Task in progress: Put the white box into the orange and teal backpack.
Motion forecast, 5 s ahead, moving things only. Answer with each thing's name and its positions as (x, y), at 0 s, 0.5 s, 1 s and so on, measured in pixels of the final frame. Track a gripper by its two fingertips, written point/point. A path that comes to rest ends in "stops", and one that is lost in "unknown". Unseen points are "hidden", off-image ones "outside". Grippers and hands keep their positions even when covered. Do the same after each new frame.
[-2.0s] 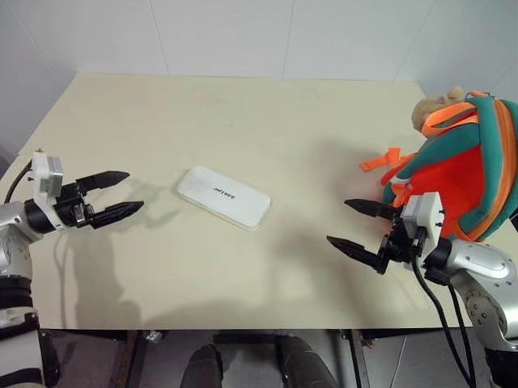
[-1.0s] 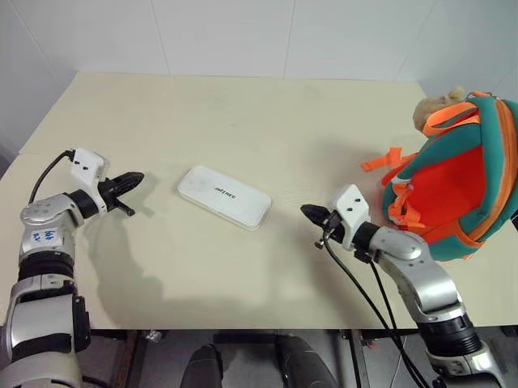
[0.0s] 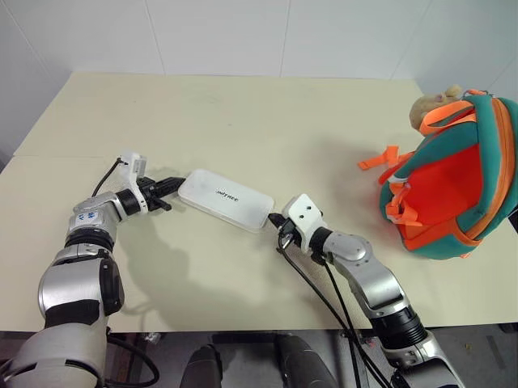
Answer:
white box: (226, 200) (232, 217) (244, 227) (253, 228) (254, 228) (256, 229) stops
left gripper: (185, 179)/(185, 180) (186, 200)/(186, 203) (193, 204)/(193, 207) (198, 171)/(198, 174) (238, 181)/(239, 183) (247, 227)/(248, 230) (251, 219)/(251, 221) (202, 207)/(202, 209) (204, 217)/(204, 219) (206, 226)/(206, 229) (208, 223)/(208, 226)
right gripper: (270, 214)/(268, 217) (279, 227)/(278, 229) (288, 233)/(288, 236) (283, 235)/(282, 237) (284, 232)/(283, 233) (312, 237)/(312, 239) (306, 230)/(306, 232) (308, 227)/(308, 229) stops

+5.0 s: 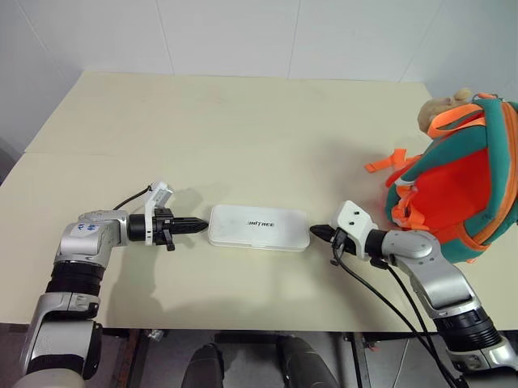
white box: (259, 228) (265, 235) (264, 238) (263, 238) (263, 238) (263, 238) (268, 238) (269, 239) (270, 239) (272, 238) (265, 234)
left gripper: (208, 223)/(208, 226) (213, 234)/(213, 237) (204, 226)/(210, 233) (193, 211)/(206, 223) (198, 215)/(209, 220) (206, 223)/(216, 219) (219, 226)/(229, 220) (224, 230)/(235, 225) (228, 230)/(239, 226) (232, 230)/(244, 226) (247, 234)/(257, 230)
right gripper: (310, 227)/(309, 230) (314, 234)/(314, 236) (326, 229)/(322, 244) (339, 223)/(329, 253) (336, 215)/(323, 247) (332, 207)/(316, 237) (329, 205)/(316, 236) (330, 205)/(318, 234) (332, 204)/(319, 234) (334, 204)/(321, 234) (325, 201)/(314, 231)

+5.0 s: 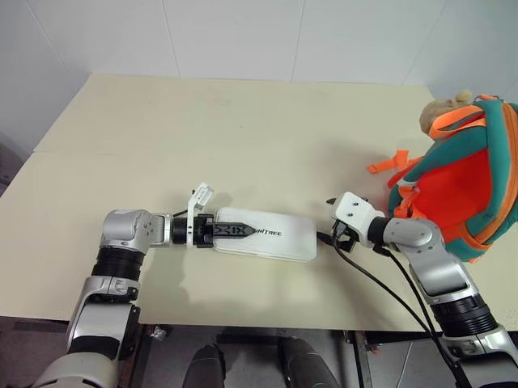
white box: (265, 234) (267, 233) (255, 221) (243, 196) (253, 189) (252, 192) (243, 187) (233, 182) (220, 173) (200, 167) (172, 154)
orange and teal backpack: (458, 179) (458, 179) (458, 179) (458, 179) (458, 179) (458, 176) (437, 173) (411, 169) (375, 171) (334, 186) (336, 185)
beige plush zipper charm: (437, 113) (437, 113) (437, 113) (437, 113) (437, 113) (436, 109) (401, 115) (355, 121) (298, 133) (264, 188) (290, 199)
left gripper: (247, 234)/(257, 230) (250, 233)/(255, 230) (240, 221)/(243, 219) (227, 196)/(230, 195) (236, 189)/(239, 188) (236, 192)/(239, 190) (229, 187)/(231, 185) (220, 181)/(222, 180) (208, 173)/(210, 171) (189, 167)/(191, 167) (159, 160)/(160, 162)
right gripper: (325, 201)/(314, 231) (327, 201)/(315, 231) (325, 200)/(310, 230) (359, 175)/(327, 197) (411, 179)/(367, 186) (429, 148)/(388, 146) (398, 143)/(370, 142) (348, 147)/(332, 149) (295, 161)/(288, 165) (297, 223)/(292, 231) (329, 227)/(325, 235)

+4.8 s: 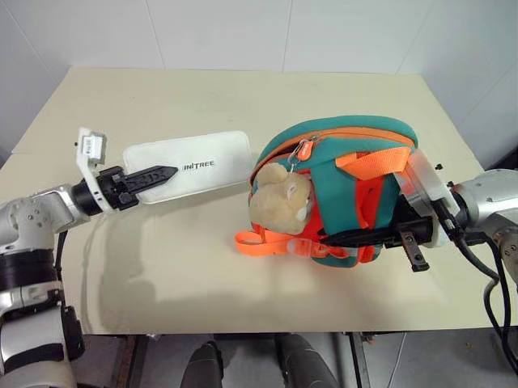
white box: (189, 167) (146, 136) (159, 165) (193, 169) (206, 153) (215, 131) (228, 142) (274, 158) hidden hidden hidden
orange and teal backpack: (334, 188) (339, 182) (338, 176) (338, 179) (343, 180) stops
beige plush zipper charm: (282, 200) (302, 197) (307, 193) (302, 195) (303, 189) (304, 186) (306, 188) (305, 188) (304, 186) (297, 183) (304, 184)
left gripper: (176, 168)/(178, 169) (133, 149)/(134, 151) (146, 173)/(147, 179) (175, 173)/(177, 182) (188, 157)/(190, 166) (197, 136)/(198, 144) (207, 145)/(209, 154) (254, 159)/(255, 167) (300, 170)/(299, 178) (306, 154)/(300, 185) (289, 136)/(288, 177)
right gripper: (323, 233)/(319, 241) (338, 219)/(334, 226) (339, 209)/(336, 216) (333, 213)/(330, 219) (334, 215)/(331, 222) (335, 217)/(332, 224) (336, 217)/(332, 224) (333, 214)/(330, 220) (331, 211)/(327, 217) stops

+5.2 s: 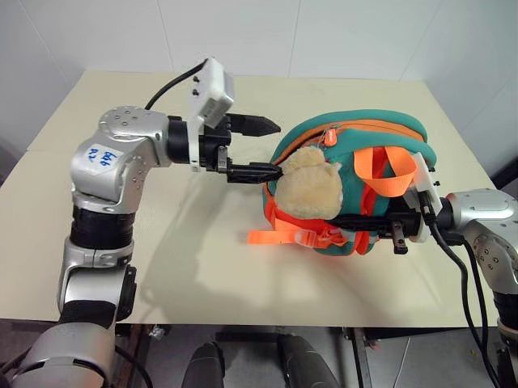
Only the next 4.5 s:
beige plush zipper charm: (308, 185) (325, 196) (306, 195) (305, 197) (289, 188) (258, 178) (234, 188) (230, 201) (238, 204) (244, 199)
left gripper: (281, 129)/(283, 172) (307, 134)/(320, 175) (303, 167)/(317, 211) (300, 173)/(313, 203) (282, 168)/(290, 182) (253, 159)/(259, 171) (231, 171)/(235, 181) (228, 187)/(231, 196) (231, 185)/(236, 199) (227, 171)/(235, 192)
right gripper: (328, 214)/(324, 221) (328, 216)/(324, 222) (325, 213)/(321, 219) (325, 210)/(321, 217) (326, 203)/(322, 210) (328, 197)/(323, 204) (331, 197)/(326, 204) (332, 197)/(327, 204) (339, 195)/(328, 216) (350, 192)/(329, 232)

